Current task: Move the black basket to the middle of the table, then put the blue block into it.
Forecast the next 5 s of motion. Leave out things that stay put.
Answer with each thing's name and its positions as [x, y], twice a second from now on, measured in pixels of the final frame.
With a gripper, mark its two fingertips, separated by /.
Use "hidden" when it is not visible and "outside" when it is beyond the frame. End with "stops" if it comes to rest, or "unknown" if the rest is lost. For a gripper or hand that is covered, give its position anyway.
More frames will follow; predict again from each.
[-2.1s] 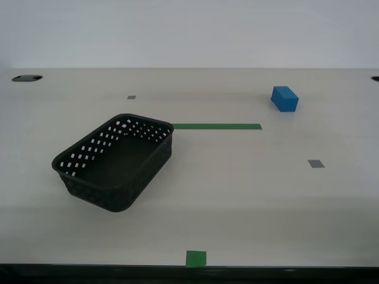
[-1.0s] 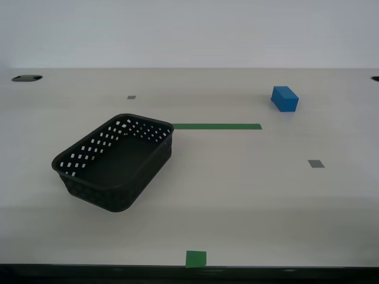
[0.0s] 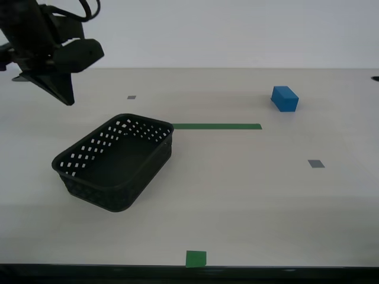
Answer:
black perforated basket: [115, 162] [115, 162] [115, 162] [144, 142] [174, 123] [203, 104] [203, 109] [205, 119] stops
robot's left gripper: [71, 106]/[71, 106] [80, 138]/[99, 141] [81, 153]/[103, 156] [100, 149]/[100, 149] [158, 93]/[158, 93] [185, 100]/[185, 100] [180, 101]/[187, 102] [186, 57]/[195, 57] [167, 35]/[167, 35] [121, 34]/[121, 34] [117, 35]/[117, 35]
robot's right gripper: outside outside outside outside outside [378, 3]/[378, 3] [377, 4]/[377, 4] [372, 11]/[372, 11] [352, 11]/[357, 12] [293, 51]/[316, 55] [277, 81]/[299, 84]

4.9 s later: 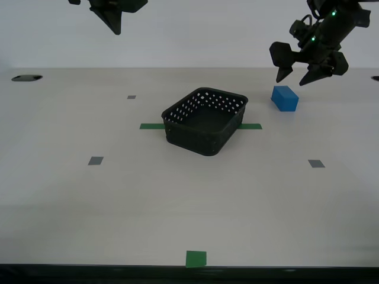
blue block: [285, 99] [285, 99] [287, 99] [271, 81] [247, 53] [219, 58] [217, 106] [217, 117] stops
robot's right gripper: [277, 82]/[299, 85] [276, 79]/[297, 82] [276, 105]/[290, 107] [281, 83]/[293, 85] [236, 58]/[248, 63] [203, 65]/[216, 69] [197, 63]/[223, 68] stops

